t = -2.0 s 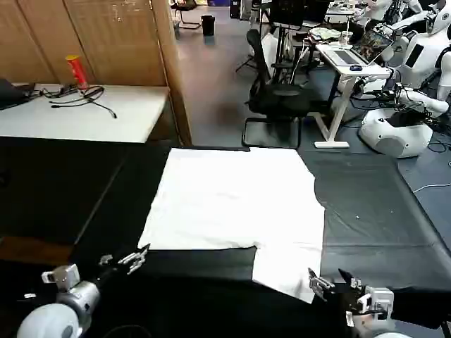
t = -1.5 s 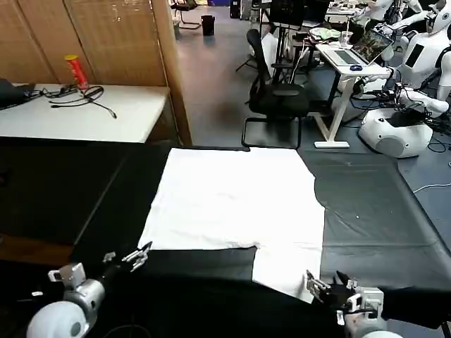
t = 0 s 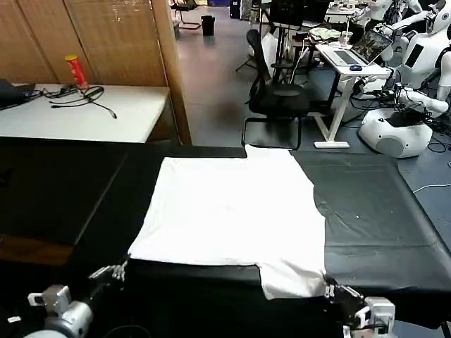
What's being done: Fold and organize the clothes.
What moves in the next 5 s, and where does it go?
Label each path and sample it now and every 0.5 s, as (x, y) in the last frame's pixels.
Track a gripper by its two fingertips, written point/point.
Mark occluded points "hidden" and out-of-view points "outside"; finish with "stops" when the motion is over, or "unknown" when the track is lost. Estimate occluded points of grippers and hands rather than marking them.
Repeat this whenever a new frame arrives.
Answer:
white T-shirt: (237, 218) (236, 207) (233, 197) (232, 194) (233, 192) (233, 191) (233, 192) (230, 206) (227, 217) (226, 222) (226, 222)
robot's left gripper: (133, 254)/(133, 254) (139, 224)/(139, 224) (141, 213)/(141, 213) (142, 200)/(142, 200) (134, 198)/(155, 199) (140, 219)/(154, 219) (146, 224)/(146, 224) (135, 235)/(135, 235) (115, 255)/(140, 260) (107, 257)/(133, 261) (113, 190)/(136, 188)
robot's right gripper: (320, 245)/(320, 245) (319, 206)/(319, 206) (311, 190)/(311, 190) (307, 183)/(307, 183) (301, 203)/(323, 202) (307, 218)/(325, 216) (319, 223)/(319, 223) (323, 251)/(323, 251) (308, 262)/(335, 259) (307, 247)/(334, 244) (294, 179)/(317, 177)

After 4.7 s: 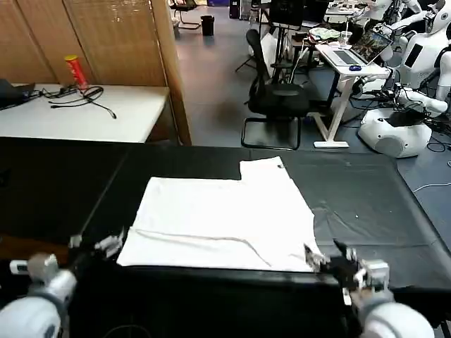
robot's left gripper: (100, 230)/(127, 231) (126, 178)/(147, 176) (149, 174)/(168, 173) (156, 177)/(161, 176) (157, 178)/(158, 178) (158, 176)/(158, 176) (154, 171)/(154, 171) (151, 176)/(151, 176) (153, 181)/(153, 181) (152, 181)/(152, 181) (146, 179)/(146, 179)
robot's right gripper: (301, 215)/(326, 213) (291, 171)/(312, 171) (288, 161)/(307, 162) (286, 167)/(301, 167) (287, 174)/(289, 174) (290, 160)/(290, 160) (303, 158)/(303, 158) (281, 169)/(300, 169) (278, 166)/(293, 167) (285, 166)/(287, 166) (292, 165)/(294, 165)

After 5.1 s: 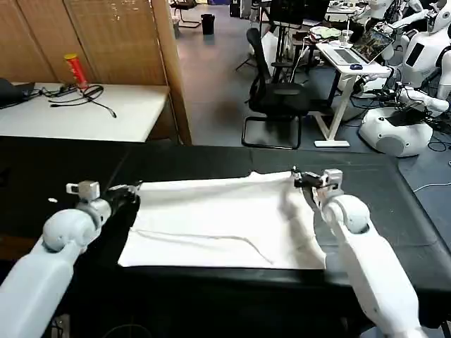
white T-shirt: (223, 224) (224, 232) (224, 237) (224, 237) (224, 237) (224, 237) (225, 233) (227, 227) stops
robot's left gripper: (145, 180)/(145, 180) (137, 194)/(137, 194) (139, 220)/(139, 220) (130, 223)/(153, 229) (139, 201)/(159, 201) (147, 208)/(150, 208) (149, 209)/(149, 209) (144, 195)/(164, 196) (130, 185)/(151, 185) (128, 208)/(149, 206) (131, 217)/(151, 213)
robot's right gripper: (294, 169)/(296, 168) (304, 203)/(306, 203) (303, 220)/(305, 220) (296, 218)/(319, 212) (306, 194)/(328, 194) (300, 200)/(311, 201) (306, 201)/(306, 201) (296, 191)/(317, 191) (307, 192)/(330, 191) (312, 195)/(337, 194) (317, 196)/(344, 195)

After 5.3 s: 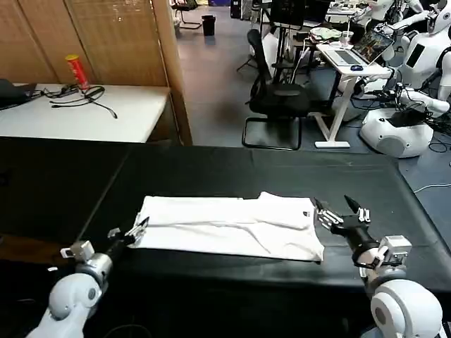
white T-shirt: (227, 225) (226, 225) (207, 224) (184, 222) (190, 221) (197, 222) (204, 223) (209, 223) stops
robot's left gripper: (134, 221)/(150, 218) (145, 220)/(149, 220) (138, 217)/(138, 217) (94, 201)/(94, 201) (136, 206)/(136, 206) (204, 211)/(204, 211) (228, 209)/(228, 209) (238, 213)/(238, 213) (239, 212)/(259, 214) (200, 184)/(222, 187) (174, 187)/(196, 191)
robot's right gripper: (317, 193)/(345, 192) (317, 190)/(344, 188) (317, 187)/(345, 186) (315, 188)/(343, 186) (319, 190)/(347, 189) (324, 193)/(352, 193) (321, 195)/(349, 195) (316, 196)/(344, 196) (306, 196)/(333, 194) (265, 204)/(288, 197) (236, 207)/(256, 197)

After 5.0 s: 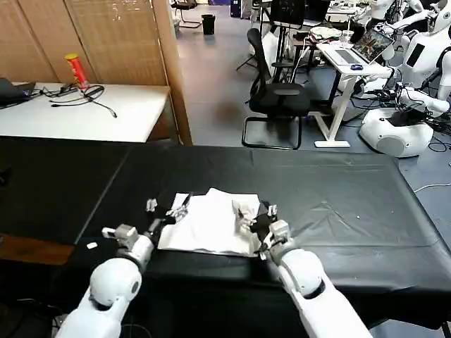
white T-shirt: (211, 223) (211, 223) (211, 223) (194, 219) (177, 216) (151, 210) (123, 204) (159, 221) (171, 226) (171, 225) (189, 223)
robot's left gripper: (174, 187)/(196, 191) (163, 198)/(184, 200) (164, 212)/(181, 208) (174, 213)/(174, 213) (159, 200)/(159, 200) (103, 177)/(103, 177) (119, 172)/(119, 172) (184, 201)/(207, 211) (184, 193)/(208, 204) (179, 196)/(203, 207) (176, 200)/(201, 210)
robot's right gripper: (236, 207)/(256, 197) (258, 199)/(281, 195) (263, 195)/(287, 190) (265, 193)/(289, 189) (270, 193)/(294, 189) (274, 191)/(299, 188) (273, 194)/(298, 191) (256, 202)/(279, 199) (224, 220)/(245, 218) (216, 228)/(223, 228) (221, 224)/(221, 224)

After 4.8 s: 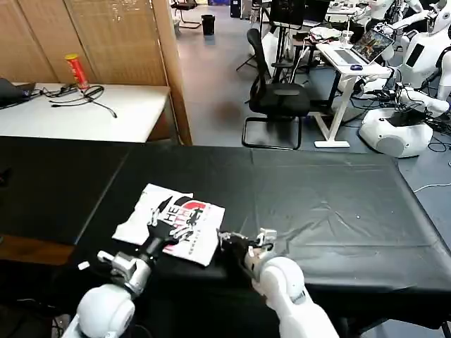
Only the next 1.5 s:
white T-shirt: (171, 225) (216, 220) (223, 220) (223, 220)
robot's left gripper: (176, 199)/(201, 210) (174, 201)/(199, 211) (169, 204)/(194, 214) (160, 213)/(185, 219)
robot's right gripper: (217, 227)/(218, 227) (248, 209)/(249, 209) (270, 206)/(292, 204) (302, 202)/(330, 198)

